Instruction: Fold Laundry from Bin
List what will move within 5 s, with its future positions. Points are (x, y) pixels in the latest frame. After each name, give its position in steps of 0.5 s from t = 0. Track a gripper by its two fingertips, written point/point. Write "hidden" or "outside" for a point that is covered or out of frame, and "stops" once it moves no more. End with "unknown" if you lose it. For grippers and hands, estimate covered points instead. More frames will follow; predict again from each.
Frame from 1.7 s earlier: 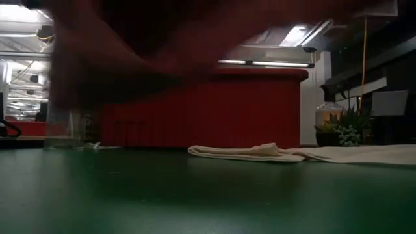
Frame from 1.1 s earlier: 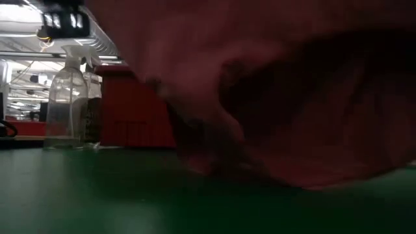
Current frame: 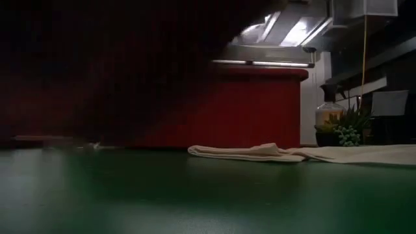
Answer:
pink cloth: (107, 65) (183, 102) (259, 138) (283, 162) (285, 162) (285, 162) (285, 162) (285, 162) (285, 162) (276, 159) (268, 157)
left gripper: outside outside (131, 69)/(140, 68) (148, 92)/(159, 85) (152, 120)/(166, 113) (153, 143)/(167, 137) (160, 154)/(171, 149) (159, 158)/(167, 154) (149, 159)/(157, 157) (117, 153)/(125, 151) (98, 150)/(110, 147)
right gripper: outside outside (377, 111)/(383, 111) (375, 125)/(381, 125) (380, 129)/(386, 129) (380, 129)/(386, 129) (380, 129)/(386, 129) (381, 130)/(386, 129) (384, 132)/(389, 131) (391, 136)/(397, 135) (393, 136)/(398, 136)

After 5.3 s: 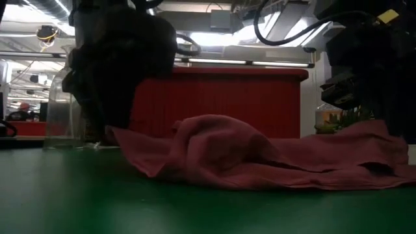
pink cloth: (268, 157) (269, 157) (271, 157) (273, 158) (274, 158) (275, 159) (276, 160) (275, 159) (270, 158) (266, 158) (262, 154)
left gripper: (109, 142)/(120, 140) (111, 144)/(123, 142) (128, 145)/(139, 143) (147, 146)/(159, 143) (167, 148)/(178, 144) (180, 151)/(189, 148) (182, 152)/(189, 151) (161, 151)/(167, 150) (123, 150)/(131, 149) (98, 154)/(113, 151) (94, 145)/(109, 142)

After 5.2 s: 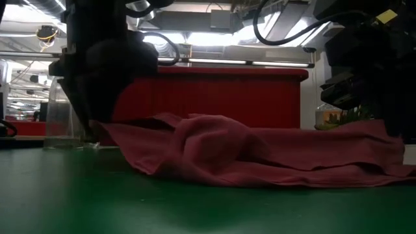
pink cloth: (259, 152) (261, 153) (267, 155) (273, 156) (275, 157) (274, 158) (274, 158) (274, 158) (276, 159) (275, 159) (271, 156)
left gripper: (93, 138)/(105, 135) (99, 137)/(114, 135) (114, 134)/(126, 132) (127, 132)/(137, 130) (129, 133)/(140, 131) (131, 117)/(146, 113) (155, 117)/(168, 112) (153, 147)/(163, 144) (134, 150)/(140, 147) (129, 151)/(138, 150) (121, 140)/(128, 138)

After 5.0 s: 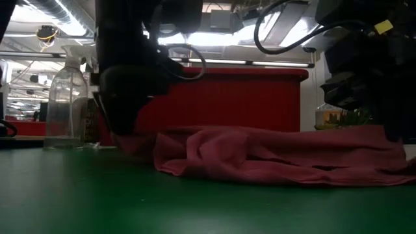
pink cloth: (271, 156) (279, 158) (279, 160) (279, 160) (280, 160) (280, 160) (286, 161) (282, 161) (273, 158) (266, 159) (266, 159)
left gripper: (121, 140)/(128, 138) (143, 144)/(151, 142) (130, 146)/(140, 143) (129, 147)/(139, 144) (151, 142)/(164, 140) (149, 120)/(157, 114) (181, 146)/(192, 142) (174, 149)/(182, 147) (170, 150)/(177, 148) (171, 148)/(177, 146) (168, 128)/(175, 127)
right gripper: (391, 142)/(396, 141) (391, 142)/(396, 141) (391, 142)/(396, 141) (391, 142)/(396, 141) (391, 142)/(396, 141) (391, 142)/(397, 141) (402, 143)/(408, 142) (397, 143)/(403, 142) (376, 145)/(382, 144) (361, 144)/(378, 143) (354, 117)/(374, 111)

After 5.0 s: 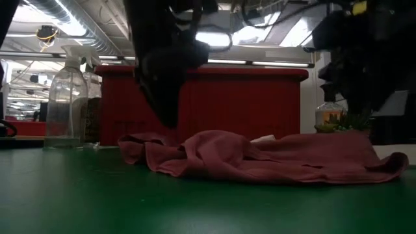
pink cloth: (266, 159) (266, 159) (268, 160) (274, 163) (272, 164) (272, 164) (272, 164) (272, 164) (272, 166) (272, 166) (268, 135)
left gripper: (168, 128)/(175, 127) (165, 124)/(174, 122) (163, 158)/(170, 156) (153, 164)/(161, 162) (146, 161)/(155, 159) (149, 141)/(157, 140) (220, 95)/(238, 72) (225, 88)/(234, 78) (196, 179)/(214, 154) (209, 190)/(218, 184) (221, 104)/(226, 101)
right gripper: (354, 117)/(374, 111) (342, 126)/(372, 123) (384, 169)/(415, 169) (415, 164)/(415, 165) (415, 150)/(415, 151) (393, 144)/(415, 144) (384, 142)/(415, 143) (384, 142)/(415, 143) (384, 142)/(415, 143) (387, 142)/(415, 142) (393, 101)/(415, 103)

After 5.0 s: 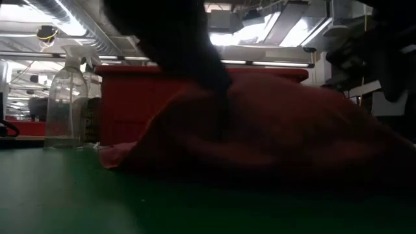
pink cloth: (268, 135) (272, 148) (266, 151) (266, 152) (266, 153) (266, 153) (264, 154) (260, 155) (250, 155) (247, 155) (244, 147)
left gripper: (221, 104)/(226, 101) (242, 120)/(247, 118) (236, 129)/(241, 127) (235, 129)/(240, 126) (233, 127)/(240, 125) (181, 136)/(189, 135) (150, 144)/(159, 142) (130, 148)/(139, 147) (129, 149)/(138, 148) (129, 149)/(135, 148) (169, 120)/(174, 118)
right gripper: (393, 101)/(415, 103) (385, 89)/(415, 91) (380, 92)/(415, 93) (379, 92)/(415, 93) (378, 92)/(415, 93) (349, 117)/(380, 115) (361, 152)/(397, 153) (376, 165)/(415, 169) (382, 157)/(415, 158) (381, 151)/(412, 151) (383, 151)/(410, 151)

